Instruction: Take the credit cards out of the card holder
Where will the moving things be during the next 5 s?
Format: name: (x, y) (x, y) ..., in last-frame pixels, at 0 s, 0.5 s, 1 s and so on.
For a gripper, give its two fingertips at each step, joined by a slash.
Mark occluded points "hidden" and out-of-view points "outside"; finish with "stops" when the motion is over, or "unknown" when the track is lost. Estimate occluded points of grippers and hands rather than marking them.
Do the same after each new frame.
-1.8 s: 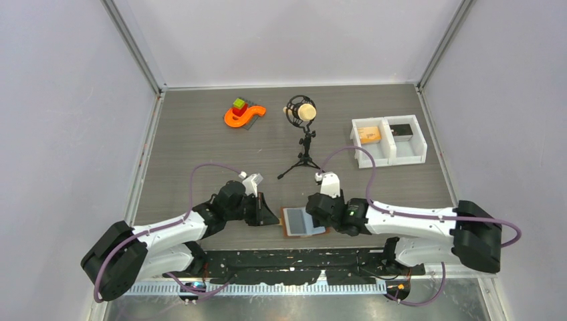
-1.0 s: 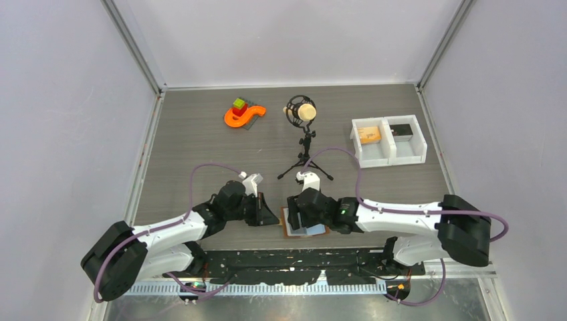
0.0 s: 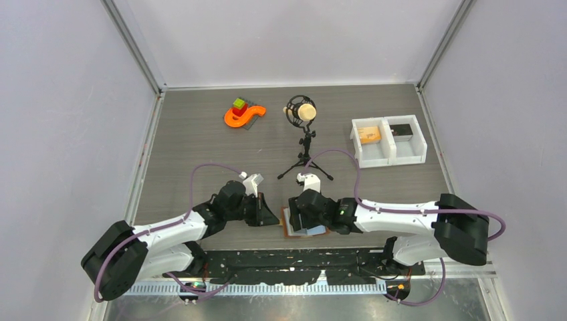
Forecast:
robot's right gripper: (291, 221)/(307, 216) (303, 215)/(320, 211) (313, 211)/(330, 208) (288, 223)/(305, 218) (286, 224)/(302, 219) (285, 220)/(301, 215) (287, 224)/(303, 220) (289, 224)/(305, 220) (298, 222)/(314, 218) (290, 221)/(306, 216) (289, 225)/(305, 220)

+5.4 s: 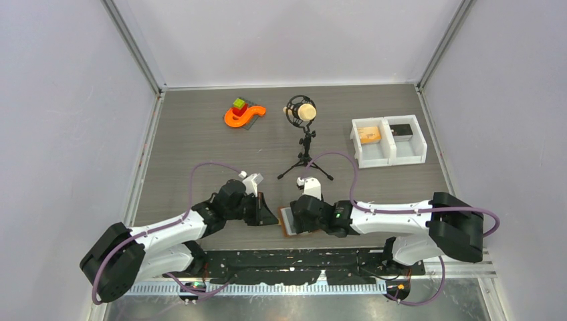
brown card holder: (303, 220) (303, 220) (303, 222) (303, 219) (302, 218) (301, 220) (300, 225) (299, 229) stops
orange credit card: hidden hidden hidden hidden (292, 220) (292, 222) (290, 226) (289, 229) stops
robot's left gripper: (276, 221)/(277, 221) (276, 221)/(277, 221) (277, 222)/(278, 222) (277, 222)/(278, 222) (277, 222)/(278, 222) (270, 227)/(271, 227) (261, 218)/(266, 219) (269, 225)/(271, 225) (264, 221)/(270, 221) (275, 227)/(277, 227) (278, 231)/(278, 231)
robot's right gripper: (295, 223)/(311, 219) (293, 223)/(307, 216) (289, 228)/(304, 220) (292, 225)/(305, 219) (297, 221)/(309, 215) (314, 218)/(327, 214) (305, 219)/(315, 215) (290, 225)/(297, 223) (294, 226)/(300, 225) stops

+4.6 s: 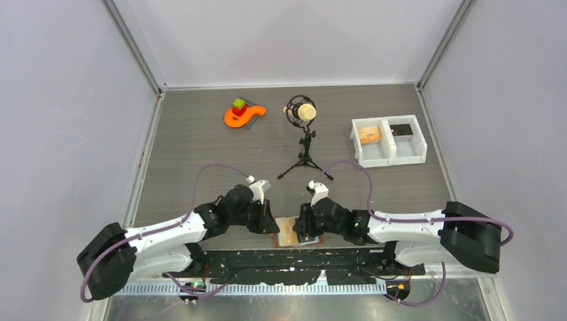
robot's right gripper: (294, 228)/(299, 226) (295, 228)/(300, 227) (293, 231)/(297, 230) (294, 229)/(298, 229) (293, 230)/(296, 230) (301, 226)/(301, 226) (300, 228)/(303, 228) (296, 230)/(299, 230) (294, 230)/(297, 230) (298, 227)/(299, 227) (305, 223)/(306, 223)

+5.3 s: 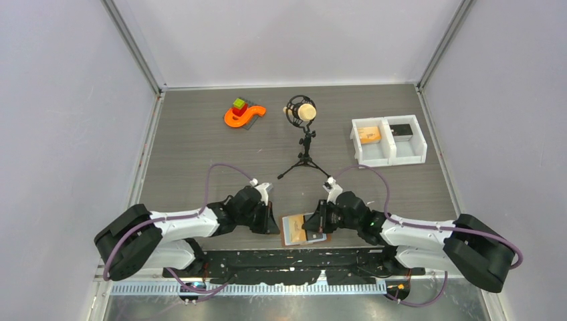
orange credit card: (297, 229) (297, 228) (297, 228) (299, 228) (304, 227) (308, 222) (308, 211) (306, 205) (300, 216) (296, 225) (294, 231)
robot's left gripper: (279, 230)/(279, 230) (279, 230)/(279, 230) (279, 230)/(279, 230) (279, 230)/(279, 230) (280, 230)/(280, 230) (278, 230)/(279, 230) (291, 211)/(298, 213) (301, 210)/(303, 210) (300, 217)/(300, 217) (291, 231)/(291, 231) (290, 235)/(290, 235)
robot's right gripper: (303, 226)/(303, 226) (303, 225)/(304, 225) (302, 226)/(303, 226) (305, 224)/(305, 224) (309, 225)/(309, 225) (316, 221)/(316, 221) (315, 211)/(315, 211) (314, 206)/(314, 206) (312, 212)/(314, 210) (309, 216)/(312, 211) (301, 221)/(304, 216)

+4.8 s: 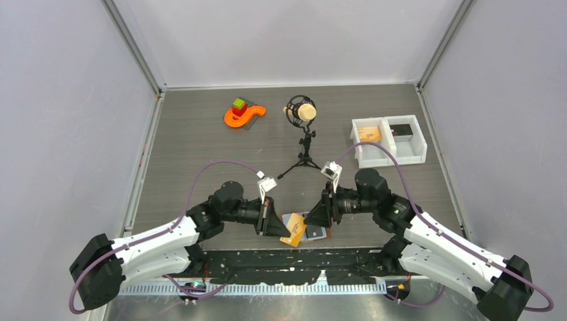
orange credit card: (294, 230) (295, 233) (295, 234) (319, 200) (344, 169) (370, 143) (376, 132) (373, 129) (370, 130) stops
robot's left gripper: (290, 234)/(290, 234) (290, 236)/(290, 236) (289, 237)/(290, 237) (275, 225)/(286, 235) (243, 206)/(263, 218) (230, 201)/(253, 211) (228, 198)/(252, 207) (227, 195)/(252, 204) (227, 193)/(252, 202) (225, 193)/(250, 202) (223, 196)/(247, 204)
robot's right gripper: (304, 221)/(307, 216) (300, 219)/(301, 218) (299, 221)/(299, 221) (314, 200)/(314, 200) (367, 151)/(368, 151) (387, 128)/(387, 128) (378, 125)/(379, 125) (380, 119)/(380, 119) (378, 119)/(380, 119) (379, 119)/(383, 122) (377, 134)/(378, 134)

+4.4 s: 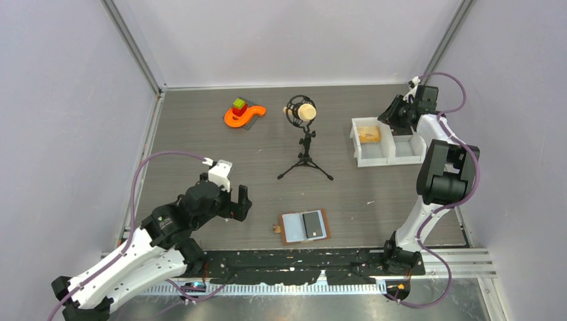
robot's left gripper: (226, 193)/(251, 202) (223, 195)/(248, 204) (222, 198)/(246, 206) (222, 198)/(247, 206) (222, 197)/(247, 205) (222, 197)/(247, 205) (220, 198)/(245, 205) (240, 210)/(260, 217) (275, 215)/(289, 219) (296, 219)/(305, 220) (299, 220)/(307, 220)
robot's right gripper: (379, 119)/(383, 121) (379, 130)/(380, 131) (372, 145)/(373, 146) (372, 145)/(373, 146) (372, 140)/(374, 140) (368, 139)/(369, 140) (368, 139)/(369, 140) (365, 143)/(369, 144) (325, 194)/(330, 193) (320, 216)/(325, 215) (318, 220)/(322, 219)

